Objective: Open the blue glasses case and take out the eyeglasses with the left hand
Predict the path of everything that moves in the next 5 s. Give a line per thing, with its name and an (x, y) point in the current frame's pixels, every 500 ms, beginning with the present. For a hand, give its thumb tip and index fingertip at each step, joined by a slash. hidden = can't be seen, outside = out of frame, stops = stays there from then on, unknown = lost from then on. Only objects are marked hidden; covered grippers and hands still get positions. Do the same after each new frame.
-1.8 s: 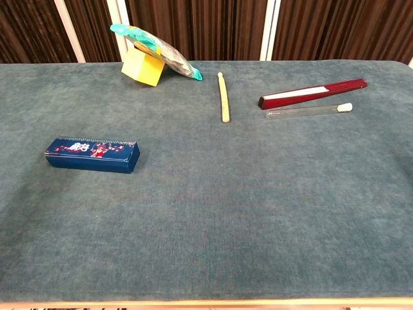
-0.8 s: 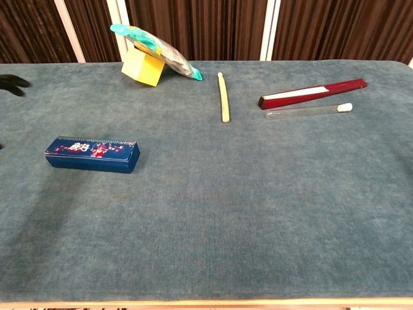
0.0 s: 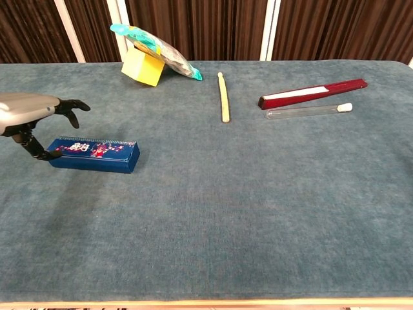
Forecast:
blue glasses case: (92, 155) (92, 155) (92, 155) (92, 155) (92, 154) (93, 152) (94, 149) (96, 147) (98, 144) stops
left robot hand: (62, 153)/(90, 109) (74, 154)/(99, 115) (72, 161)/(97, 119) (71, 158)/(97, 118) (71, 156)/(97, 117) (73, 152)/(97, 115) (79, 146)/(99, 114) (86, 130)/(103, 93) (74, 123)/(92, 80) (53, 136)/(76, 94) (33, 171)/(63, 136)

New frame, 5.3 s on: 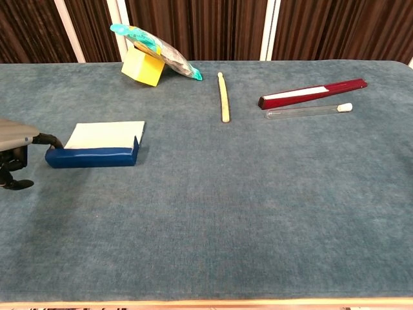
blue glasses case: (97, 145) (90, 156) (97, 183) (106, 193) (106, 193) (106, 197) (102, 201) stops
wire-rimmed eyeglasses: hidden hidden (115, 170) (125, 172) (125, 172) (122, 175) (111, 178) (106, 179) stops
left robot hand: (34, 183)/(62, 151) (29, 202)/(59, 170) (85, 230)/(122, 196) (130, 165)/(161, 128) (114, 160)/(139, 130) (97, 168)/(116, 148) (74, 172)/(89, 157) (86, 168)/(97, 155) (108, 166)/(113, 153) (111, 169)/(114, 157) (110, 170)/(113, 159)

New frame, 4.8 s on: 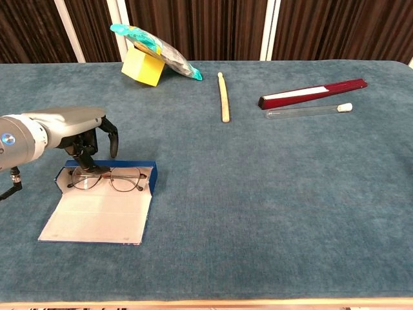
blue glasses case: (100, 202) (100, 200) (98, 191) (75, 165) (41, 149) (37, 151) (42, 152) (63, 152) stops
wire-rimmed eyeglasses: (106, 179) (106, 177) (103, 168) (78, 143) (41, 129) (30, 163) (26, 182) stops
left robot hand: (110, 169)/(113, 158) (109, 168)/(112, 159) (106, 158)/(109, 149) (80, 134)/(83, 124) (45, 118)/(48, 108) (42, 120)/(46, 111) (47, 123)/(51, 109) (60, 132)/(69, 98) (42, 139)/(47, 123) (19, 162)/(22, 151) (18, 173)/(20, 166)

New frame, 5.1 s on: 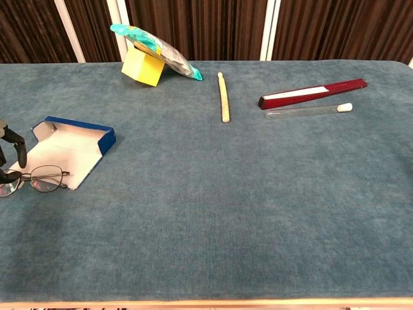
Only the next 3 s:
wire-rimmed eyeglasses: (27, 181) (27, 181) (25, 181) (38, 177) (87, 168) (149, 171) (157, 171)
left robot hand: (21, 174)/(23, 168) (27, 177)/(26, 172) (28, 176)/(26, 174) (40, 171)/(39, 169) (87, 163)/(88, 161) (137, 163)/(139, 153) (94, 150)/(104, 103)

